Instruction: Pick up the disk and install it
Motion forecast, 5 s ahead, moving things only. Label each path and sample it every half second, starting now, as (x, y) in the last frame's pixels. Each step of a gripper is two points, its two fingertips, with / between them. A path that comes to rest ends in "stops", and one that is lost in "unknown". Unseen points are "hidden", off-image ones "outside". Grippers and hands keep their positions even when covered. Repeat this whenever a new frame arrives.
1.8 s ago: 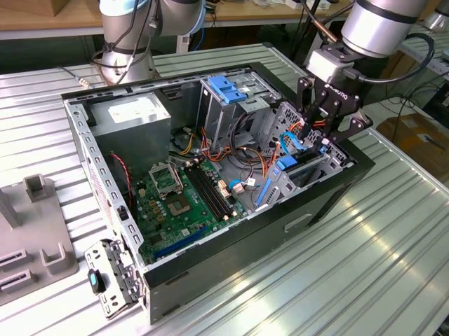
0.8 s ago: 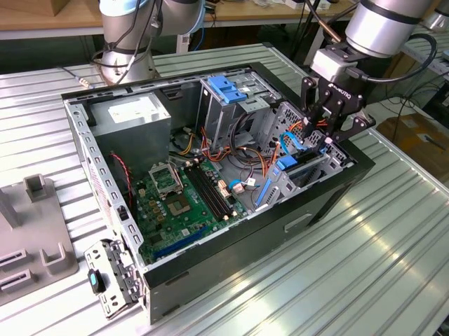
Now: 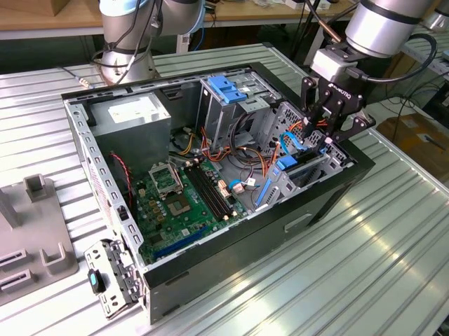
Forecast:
gripper: (308, 135)/(321, 147) (308, 135)/(321, 147) (309, 134)/(321, 145) (309, 133)/(322, 145) (309, 133)/(322, 144) (310, 133)/(322, 144) (311, 131)/(323, 143) (311, 130)/(324, 141) (311, 130)/(324, 141) (312, 129)/(325, 140) (316, 128)/(328, 139)

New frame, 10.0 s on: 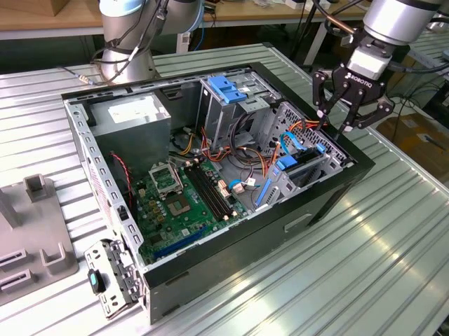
gripper: (321, 127)/(337, 135) (321, 127)/(337, 135) (321, 127)/(338, 134) (322, 127)/(338, 134) (322, 128)/(339, 132) (322, 128)/(339, 131) (324, 127)/(340, 131) (325, 125)/(342, 128) (324, 123)/(340, 126) stops

